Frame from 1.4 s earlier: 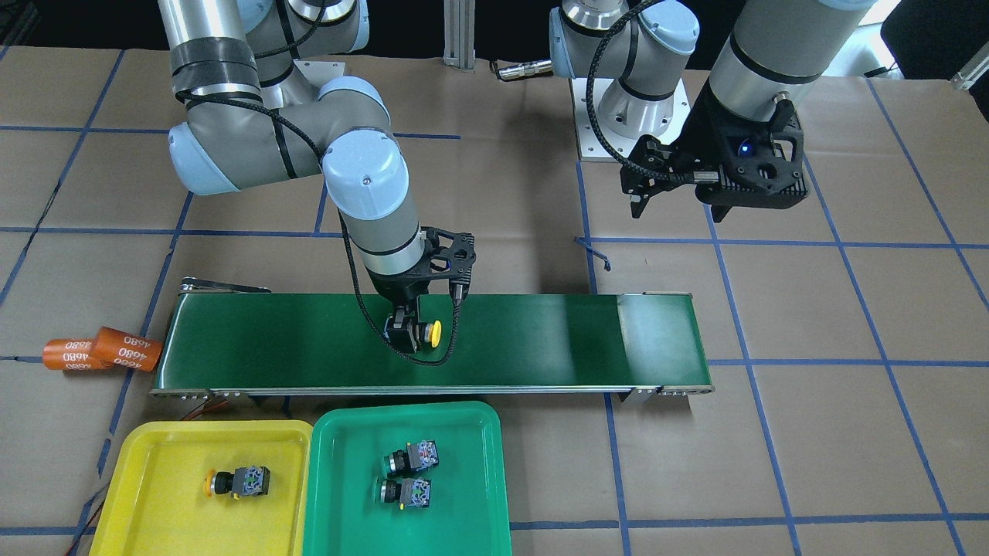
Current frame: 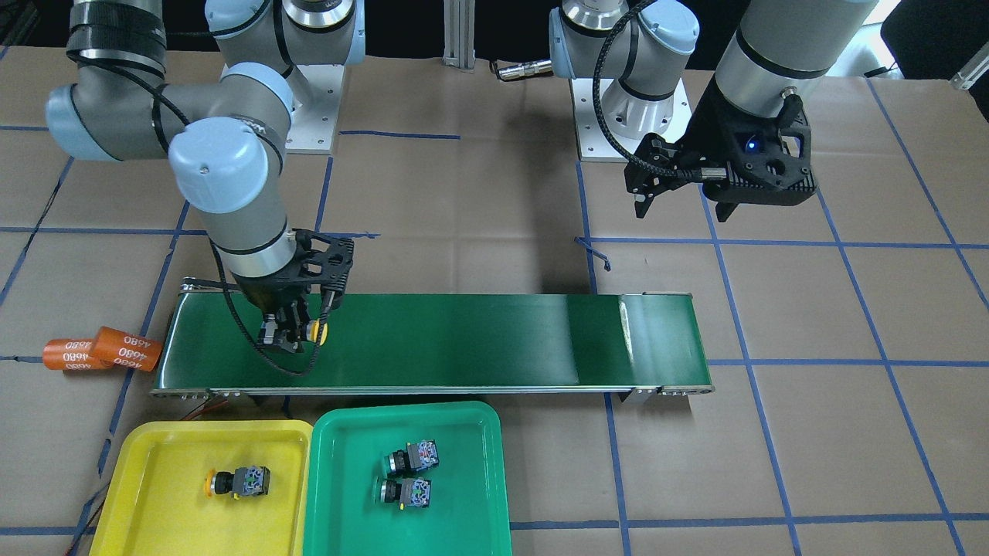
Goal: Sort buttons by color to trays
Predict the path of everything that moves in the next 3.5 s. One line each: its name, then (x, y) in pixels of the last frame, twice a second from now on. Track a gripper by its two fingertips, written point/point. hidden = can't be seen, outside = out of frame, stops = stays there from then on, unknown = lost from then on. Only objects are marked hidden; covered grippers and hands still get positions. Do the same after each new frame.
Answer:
yellow-capped push button: (300, 330) (239, 429) (201, 508) (213, 541) stops
robot's right gripper: (306, 323)/(299, 347) (241, 382)/(236, 409) (213, 495)/(208, 527) (205, 492)/outside (228, 396)/(180, 460) (278, 294)/(206, 324) (275, 229)/(197, 234) (267, 199)/(188, 192)

